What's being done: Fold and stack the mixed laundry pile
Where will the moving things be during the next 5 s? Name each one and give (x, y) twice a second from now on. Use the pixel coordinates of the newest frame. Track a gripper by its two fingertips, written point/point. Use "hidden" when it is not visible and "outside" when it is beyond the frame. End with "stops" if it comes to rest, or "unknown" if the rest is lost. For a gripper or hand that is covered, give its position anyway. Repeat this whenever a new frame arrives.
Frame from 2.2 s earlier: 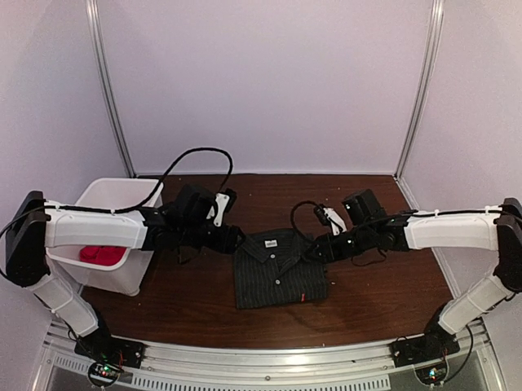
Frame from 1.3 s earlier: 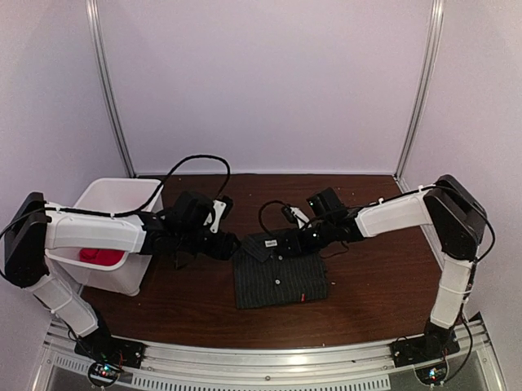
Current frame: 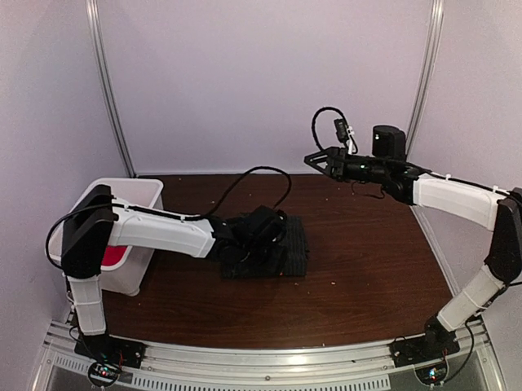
dark pinstriped shirt: (265, 245) (247, 219) (234, 202) (229, 199) (230, 195) stops
red T-shirt: (113, 244) (113, 244) (113, 244) (113, 244) (113, 244) (113, 244) (113, 244) (113, 245) (114, 234) (136, 177) (220, 192)
robot's left gripper: (265, 251)/(285, 258) (249, 235)/(268, 239) (229, 206)/(246, 211) (218, 228)/(237, 235) (223, 217)/(241, 221) (208, 199)/(236, 206) (112, 175)/(143, 166) (112, 244)/(140, 238) (124, 237)/(125, 237) (112, 128)/(114, 128) (237, 85)/(245, 87)
robot's right gripper: (304, 161)/(310, 165) (333, 195)/(340, 198) (338, 199)/(346, 203) (368, 175)/(394, 177) (367, 190)/(392, 193) (355, 196)/(378, 198) (343, 200)/(363, 202) (338, 201)/(357, 203) (336, 200)/(354, 201) (336, 199)/(354, 201) (338, 196)/(356, 197)

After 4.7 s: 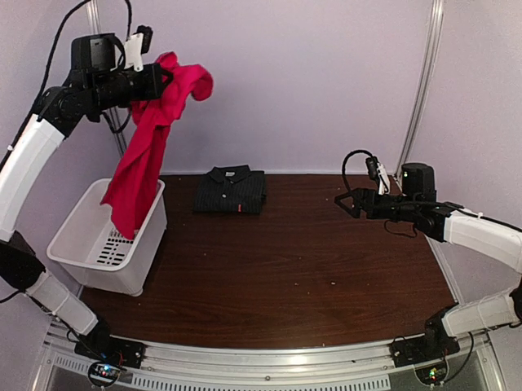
red T-shirt: (149, 145) (268, 224) (271, 261) (271, 261) (268, 259) (263, 244) (252, 245) (244, 245) (253, 247) (286, 253) (302, 254)
robot's left gripper: (171, 78)/(173, 78) (225, 119)/(251, 126) (224, 223)/(245, 235) (235, 252)/(254, 266) (222, 233)/(241, 241) (220, 224)/(240, 237) (216, 221)/(219, 222) (189, 246)/(190, 246) (199, 231)/(199, 231) (190, 245)/(199, 247) (213, 243)/(232, 252)
robot's right gripper: (336, 199)/(354, 201) (340, 195)/(358, 196) (324, 228)/(342, 228) (306, 262)/(322, 261) (304, 247)/(304, 247) (263, 194)/(263, 194) (221, 185)/(224, 186) (281, 231)/(296, 230) (296, 247)/(296, 247) (353, 206)/(353, 206) (349, 229)/(349, 229)

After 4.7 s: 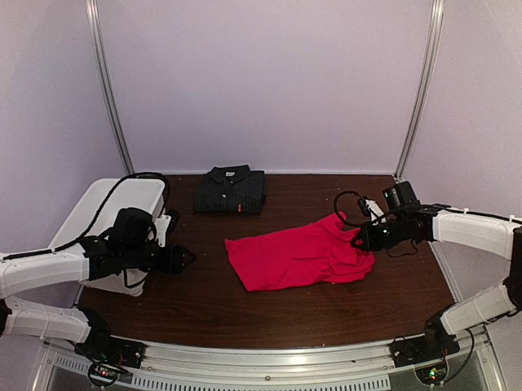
red T-shirt: (301, 255) (303, 254) (312, 243) (339, 212) (315, 231) (296, 247) (294, 247) (294, 247) (292, 249) (277, 265) (272, 272)
robot's left gripper: (182, 254)/(196, 258) (225, 235)/(250, 244) (225, 253)/(228, 253) (206, 198)/(207, 198) (188, 237)/(200, 240) (250, 238)/(266, 248) (267, 230)/(283, 239) (269, 237)/(280, 243) (275, 246)/(275, 246) (246, 255)/(246, 256) (242, 263)/(244, 265)
robot's right gripper: (352, 243)/(352, 243) (351, 224)/(351, 224) (356, 212)/(356, 212) (406, 126)/(406, 126) (338, 197)/(351, 195) (346, 238)/(360, 238) (347, 269)/(361, 271) (346, 274)/(360, 275) (353, 275)/(355, 275) (356, 252)/(356, 252) (359, 251)/(360, 251)

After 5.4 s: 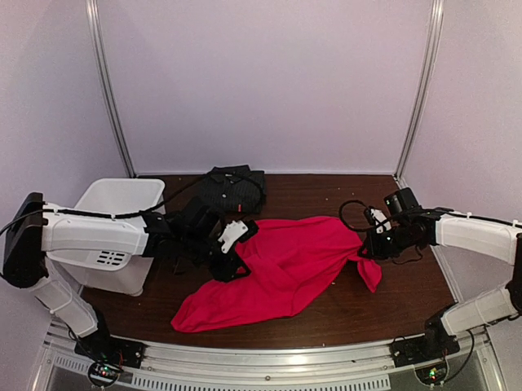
red T-shirt: (276, 273) (276, 273) (273, 269) (268, 261) (263, 256) (259, 255) (250, 251) (243, 247) (248, 250) stops
robot's left gripper: (241, 263)/(249, 273) (251, 257)/(259, 262) (257, 247)/(257, 247) (213, 198)/(213, 198) (188, 209)/(188, 209) (188, 208)/(188, 207) (186, 184)/(186, 184) (167, 181)/(168, 181) (187, 195)/(187, 195) stops
robot's right gripper: (359, 253)/(360, 253) (360, 256)/(360, 256) (361, 257)/(361, 257) (351, 252)/(363, 253) (348, 249)/(359, 249) (344, 282)/(364, 279) (346, 249)/(346, 249) (349, 275)/(349, 275) (348, 242)/(361, 244) (341, 257)/(351, 253) (341, 278)/(354, 272)

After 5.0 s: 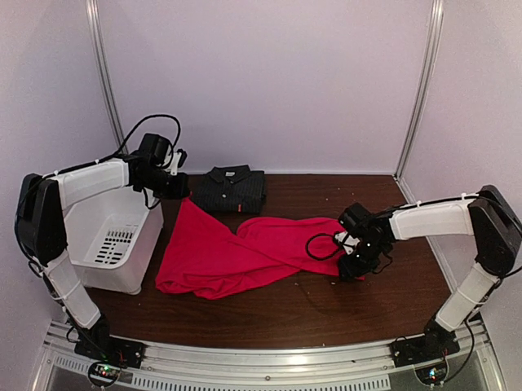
red T-shirt: (249, 251) (254, 240) (277, 211) (299, 202) (310, 161) (310, 124) (304, 143) (296, 183) (289, 224) (287, 242) (287, 249)
robot's left gripper: (189, 194)/(189, 194) (191, 193)/(191, 193) (174, 128)/(174, 128) (162, 86)/(162, 86) (225, 75)/(225, 75) (155, 3)/(155, 3) (189, 190)/(189, 190) (171, 187)/(171, 187) (168, 257)/(168, 257) (158, 296)/(167, 296) (172, 263)/(187, 265)
robot's right gripper: (341, 278)/(355, 272) (343, 270)/(343, 270) (404, 152)/(404, 152) (429, 119)/(429, 119) (404, 83)/(404, 83) (437, 14)/(437, 14) (370, 199)/(370, 199) (376, 206)/(376, 206) (376, 262)/(376, 262) (378, 289)/(388, 292) (355, 266)/(369, 270)

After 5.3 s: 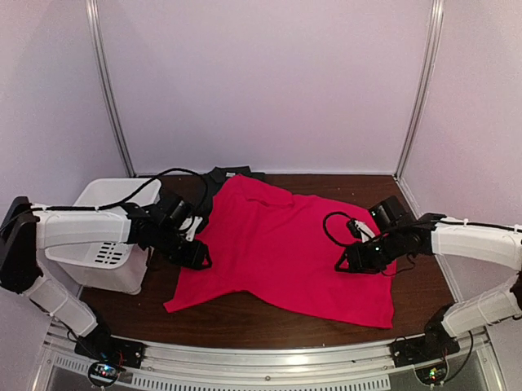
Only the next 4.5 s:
robot's left gripper: (197, 262)/(211, 265) (213, 268)/(223, 271) (207, 270)/(219, 274) (211, 275)/(215, 277) (218, 283)/(218, 283) (215, 310)/(224, 323) (215, 177)/(227, 175) (239, 192)/(249, 188) (244, 185)/(254, 181) (245, 186)/(255, 182)
robot's right gripper: (335, 268)/(348, 269) (329, 270)/(341, 270) (329, 271)/(341, 271) (329, 271)/(341, 271) (329, 272)/(342, 271) (337, 255)/(350, 256) (373, 193)/(384, 199) (388, 206)/(398, 212) (393, 210)/(401, 212) (388, 217)/(396, 217)

